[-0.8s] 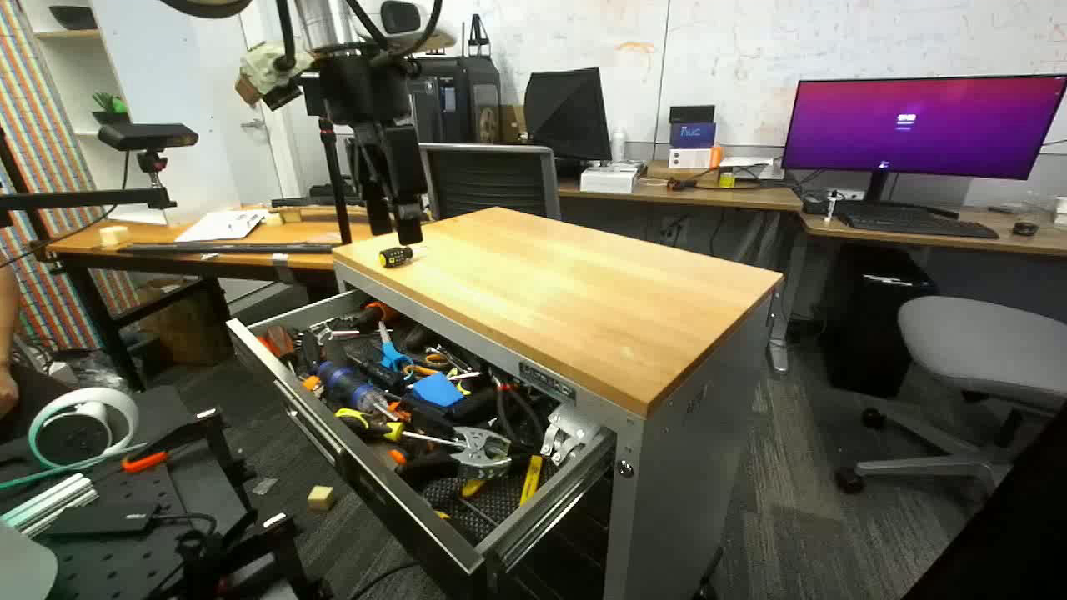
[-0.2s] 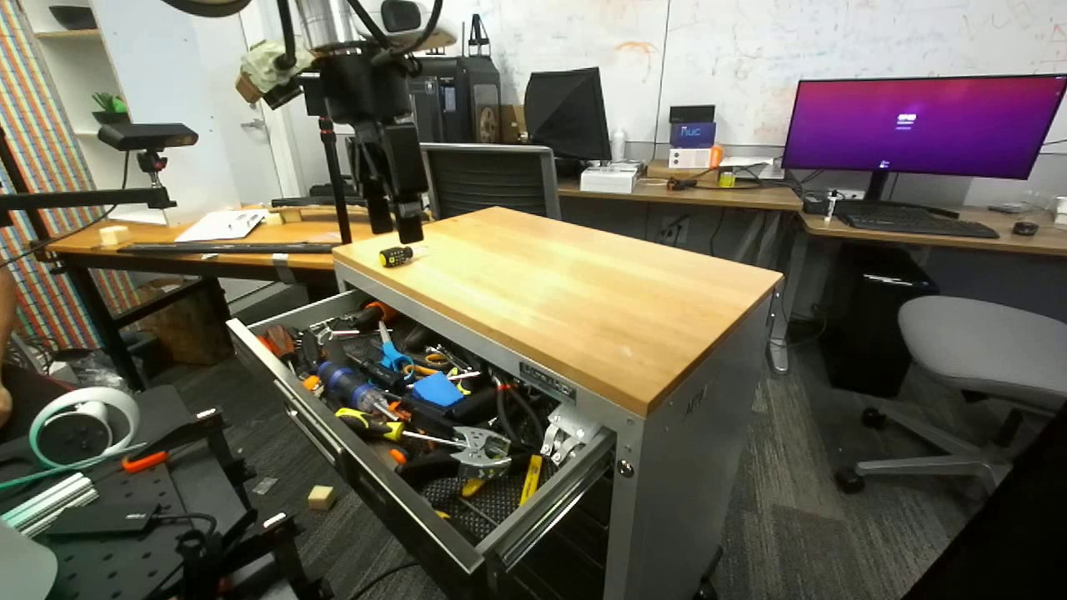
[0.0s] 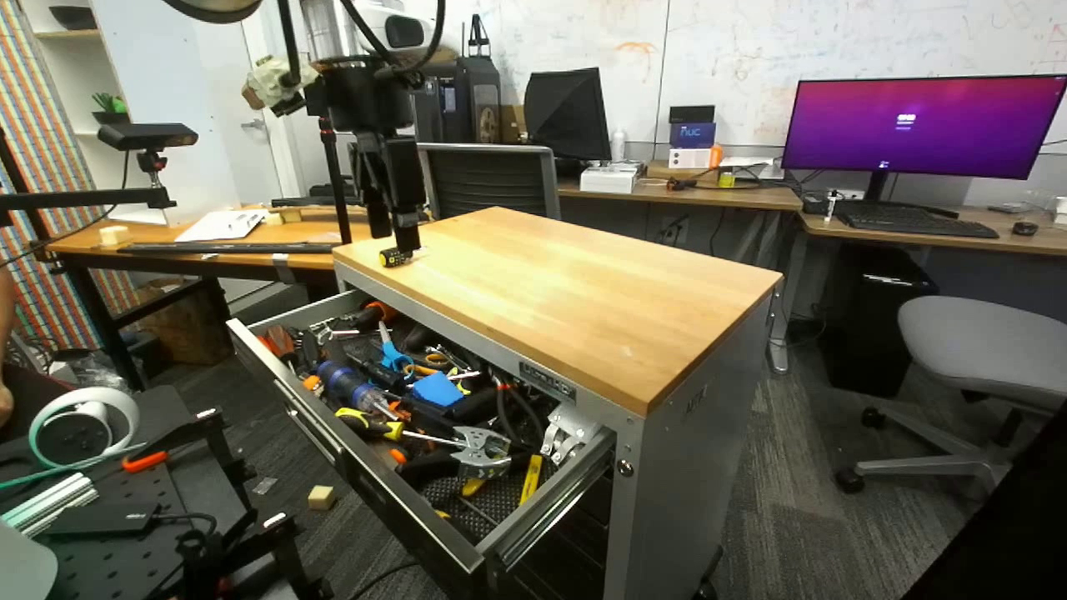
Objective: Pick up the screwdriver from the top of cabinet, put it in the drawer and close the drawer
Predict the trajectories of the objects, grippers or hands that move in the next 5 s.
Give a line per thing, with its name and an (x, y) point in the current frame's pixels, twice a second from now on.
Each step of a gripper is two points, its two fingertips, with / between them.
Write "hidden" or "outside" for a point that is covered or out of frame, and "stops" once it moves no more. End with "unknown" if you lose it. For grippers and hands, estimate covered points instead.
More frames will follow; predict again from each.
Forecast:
stubby black and yellow screwdriver: (398, 257) (398, 257) (398, 257) (398, 257) (400, 255) (403, 252) (406, 255) (399, 271) (371, 310) hidden hidden
gripper: (412, 251)/(385, 240) (411, 275)/(379, 262) (410, 279)/(378, 265) (402, 267)/(370, 254) (401, 259)/(372, 246) (413, 260)/(399, 253) (416, 262)/(409, 259) (411, 279)/(403, 278) (385, 316)/(378, 314) (385, 326)/(363, 322) (328, 375)/(302, 360)

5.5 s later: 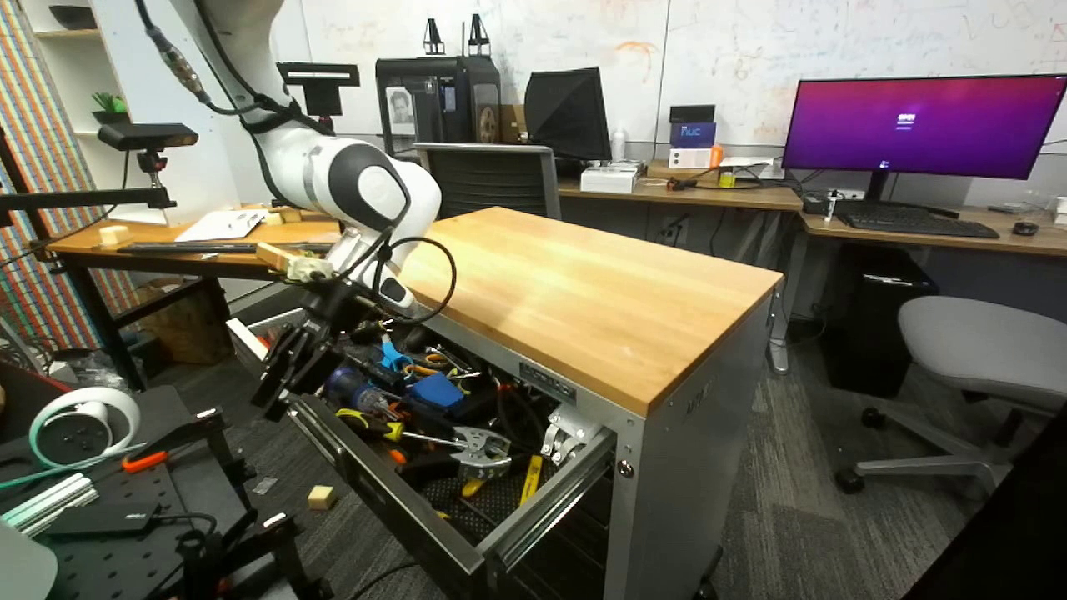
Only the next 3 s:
black metal tool drawer: (413, 415) (430, 407) (453, 395) (475, 384) (484, 379) stops
gripper: (272, 420)/(259, 407) (303, 412)/(302, 412) (364, 388)/(362, 387) (412, 364)/(410, 364) (428, 358)/(426, 357) (434, 354)/(420, 351) (412, 273)/(379, 277)

